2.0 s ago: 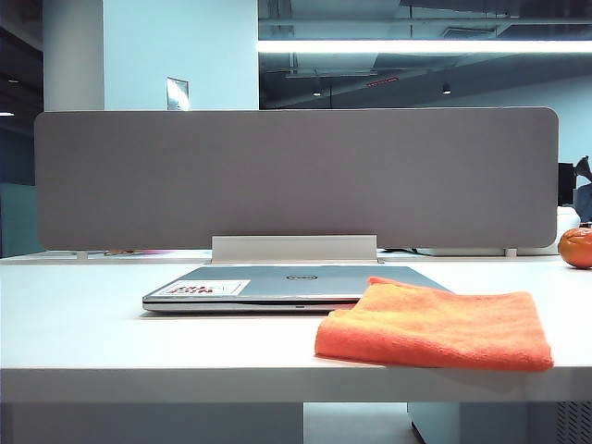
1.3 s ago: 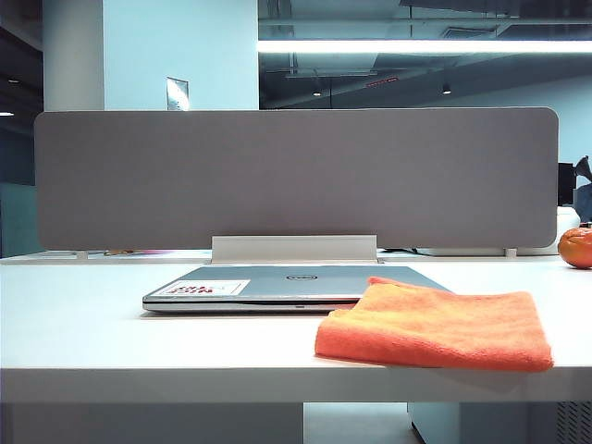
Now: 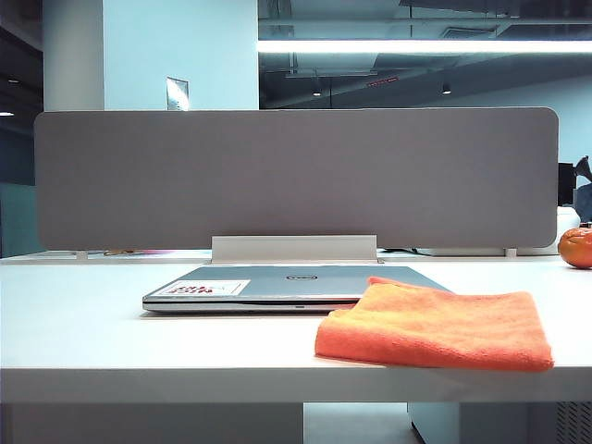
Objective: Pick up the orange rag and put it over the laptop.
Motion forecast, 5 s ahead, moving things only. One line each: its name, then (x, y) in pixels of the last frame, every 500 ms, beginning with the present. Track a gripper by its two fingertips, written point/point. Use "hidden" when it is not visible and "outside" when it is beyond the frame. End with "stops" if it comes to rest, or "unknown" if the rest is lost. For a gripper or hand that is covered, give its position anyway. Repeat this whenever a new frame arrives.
robot's left gripper: outside outside outside outside outside (6, 119)/(9, 115) (69, 129)/(72, 125) (148, 202)/(151, 199) (194, 222)/(198, 218) (281, 259)/(286, 255) (297, 279)/(302, 275)

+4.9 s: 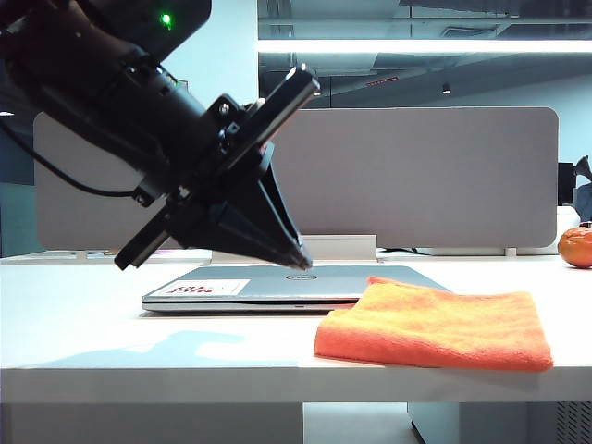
orange rag: (435, 328) (435, 328) (435, 328) (435, 328) (435, 328) (442, 328) (455, 280) (421, 182) (388, 182) (343, 208) (291, 263)
robot's left gripper: (299, 264)/(304, 260) (309, 304)/(314, 301) (308, 292)/(347, 268) (298, 316)/(343, 293) (309, 334)/(373, 303) (334, 337)/(357, 326) (372, 274)/(378, 271) (388, 100)/(392, 97) (318, 121)/(321, 119) (301, 167)/(304, 165) (257, 243)/(260, 243)

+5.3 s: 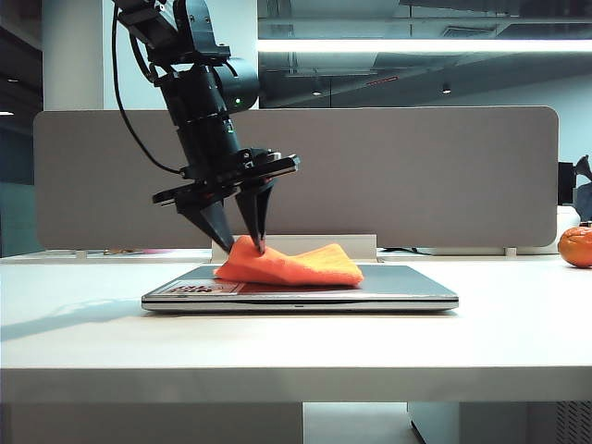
robot's left gripper: (230, 255)/(257, 250) (195, 196)/(226, 190) (177, 113)/(181, 113) (143, 38)/(146, 37) outside outside outside outside outside outside outside

